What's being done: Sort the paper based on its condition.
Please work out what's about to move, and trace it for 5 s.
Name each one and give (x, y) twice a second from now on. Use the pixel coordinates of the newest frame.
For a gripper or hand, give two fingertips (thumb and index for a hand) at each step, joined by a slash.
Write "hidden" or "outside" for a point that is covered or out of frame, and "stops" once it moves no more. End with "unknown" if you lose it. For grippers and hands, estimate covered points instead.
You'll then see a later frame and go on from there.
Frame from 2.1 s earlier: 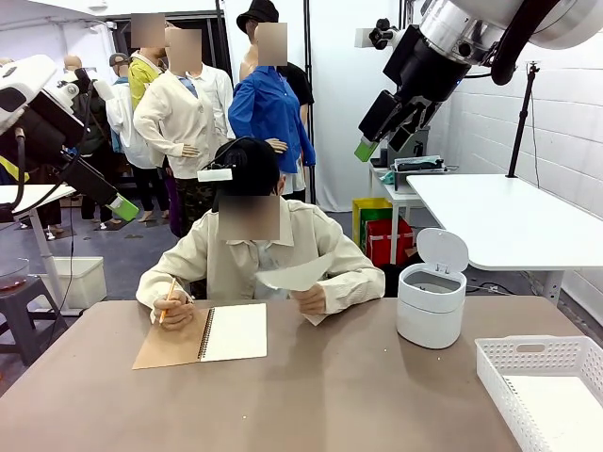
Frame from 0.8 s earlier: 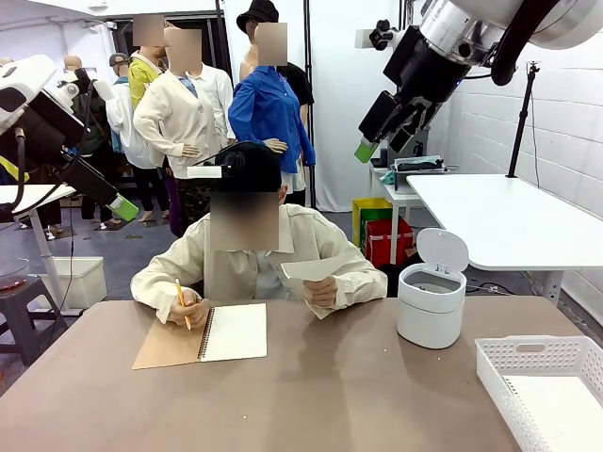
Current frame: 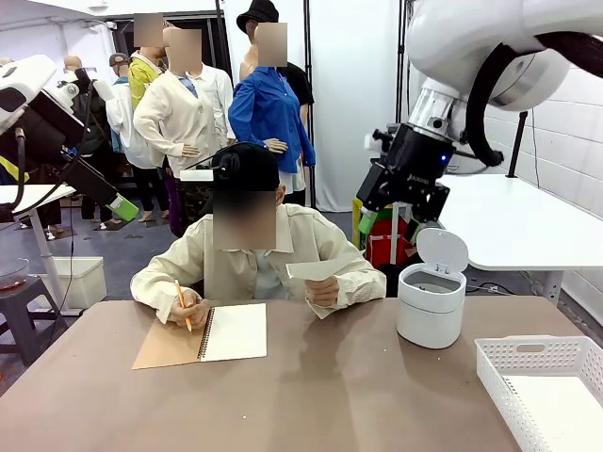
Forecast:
white sheet of paper with pencil sketch: (321, 267) (324, 266) (325, 266) (326, 266) (326, 266) (326, 266) (326, 266) (327, 268) (327, 263) (334, 252) (401, 220)
orange pencil: (184, 305) (184, 305) (184, 305) (184, 305) (184, 305) (184, 305) (184, 305) (184, 305) (184, 305) (184, 305) (219, 306)
hand on the left: (192, 305)/(187, 319) (192, 305)/(187, 320) (192, 305)/(187, 320) (192, 305)/(187, 320) (192, 305)/(187, 320) (192, 305)/(187, 319) (192, 305)/(187, 319) (192, 305)/(187, 319) (192, 305)/(187, 319) (192, 305)/(187, 319) (225, 311)/(223, 319)
hand on the right: (313, 273)/(305, 283) (314, 273)/(306, 282) (315, 273)/(307, 282) (315, 273)/(307, 282) (315, 273)/(307, 282) (315, 273)/(307, 282) (315, 273)/(307, 282) (315, 274)/(308, 282) (316, 274)/(310, 283) (318, 275)/(310, 285) (265, 319)/(257, 332)
robot's right gripper: (406, 241)/(365, 233) (407, 253)/(363, 240) (389, 272)/(346, 248) (360, 276)/(325, 245) (357, 287)/(325, 254) (354, 288)/(325, 253) (345, 282)/(330, 265) (337, 274)/(336, 274) (336, 270)/(335, 269) (336, 243)/(335, 242) (388, 212)/(387, 212)

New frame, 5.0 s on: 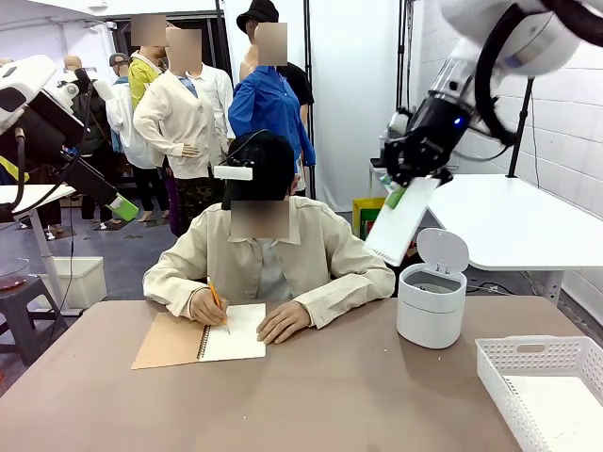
white sheet of paper with pencil sketch: (401, 220) (457, 196) (522, 223) (543, 232) (541, 247) (558, 311) (577, 357) (560, 384) (543, 388) stops
orange pencil: (219, 306) (236, 315) (219, 304) (222, 310) (229, 315) (238, 314) (227, 309) (220, 312) (219, 318) (217, 312) (217, 308)
hand on the left: (225, 311)/(223, 319) (244, 321)/(244, 331) (227, 311)/(224, 318) (229, 317)/(227, 324) (237, 321)/(235, 329) (247, 320)/(245, 329) (236, 317)/(233, 324) (228, 319)/(225, 327) (226, 324)/(223, 333) (224, 318)/(221, 326) (224, 313)/(221, 321)
robot's right gripper: (388, 212)/(387, 212) (453, 189)/(453, 189) (521, 214)/(521, 214) (534, 220)/(533, 220) (532, 230)/(532, 230) (564, 301)/(564, 301) (601, 358)/(601, 358) (566, 378)/(565, 378) (541, 384)/(541, 384) (541, 384)/(540, 384) (551, 385)/(542, 385)

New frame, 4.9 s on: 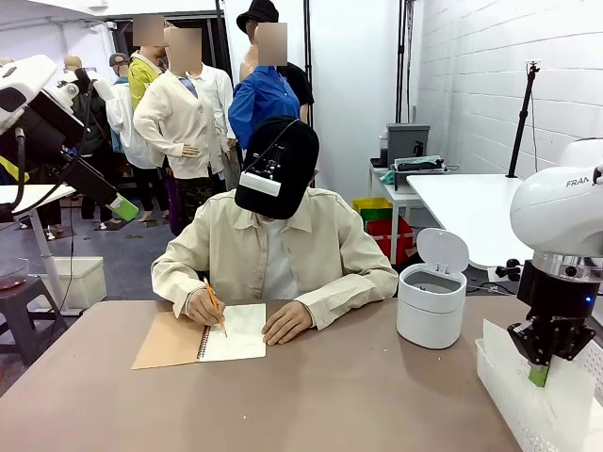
white sheet of paper with pencil sketch: (538, 391) (550, 392) (553, 400) (556, 409) stops
orange pencil: (216, 308) (220, 306) (217, 306) (214, 306) (213, 306) (214, 306) (214, 306) (211, 312) (207, 318) (211, 315) (214, 311)
hand on the left: (222, 313)/(220, 321) (228, 313)/(225, 320) (225, 312)/(222, 320) (222, 311)/(219, 319) (221, 311)/(218, 319) (221, 311)/(218, 319) (221, 311)/(219, 319) (218, 317)/(215, 326) (215, 324)/(212, 332) (219, 321)/(216, 329) (223, 318)/(220, 326)
robot's right gripper: (543, 384)/(540, 384) outside/(571, 394) outside/(577, 383) outside/(571, 354) outside/(570, 354) (577, 328)/(532, 339) (487, 281)/(451, 288) (417, 218)/(382, 219) (384, 178)/(349, 179) (363, 162)/(331, 164) (352, 154)/(321, 159)

